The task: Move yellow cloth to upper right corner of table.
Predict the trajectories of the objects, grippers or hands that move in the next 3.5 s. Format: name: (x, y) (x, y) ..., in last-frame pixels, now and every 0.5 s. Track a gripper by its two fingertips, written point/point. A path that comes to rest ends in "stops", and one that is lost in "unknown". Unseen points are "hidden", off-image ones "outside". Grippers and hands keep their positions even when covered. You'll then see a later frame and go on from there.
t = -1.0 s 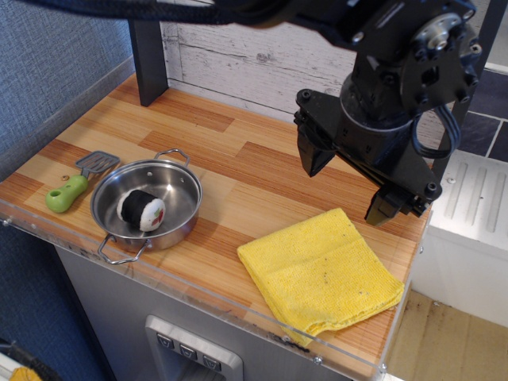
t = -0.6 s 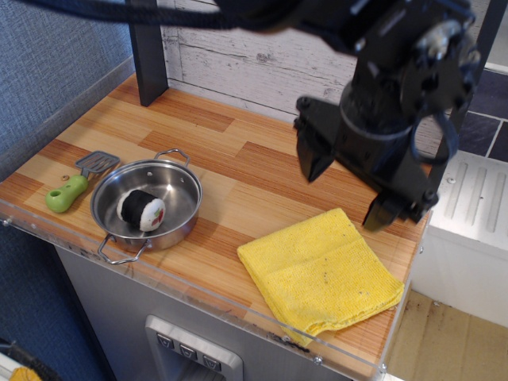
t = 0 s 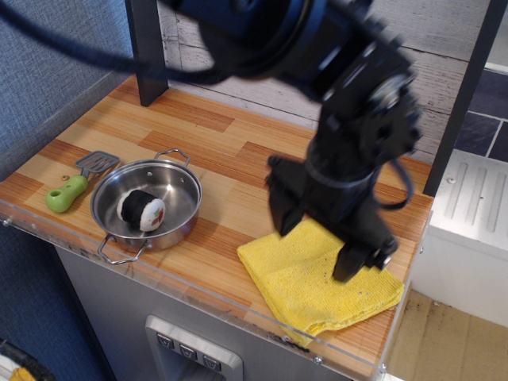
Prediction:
yellow cloth: (320, 274) (321, 273) (330, 260) (346, 232) (367, 196) (371, 189) (358, 194) (358, 194)
black robot gripper: (282, 235)/(339, 280) (257, 285)/(313, 322) (270, 276)/(324, 310) (289, 246)/(341, 276) (312, 206)/(361, 233) (317, 193)/(364, 220) (305, 167)/(357, 195) (304, 148)/(359, 176)

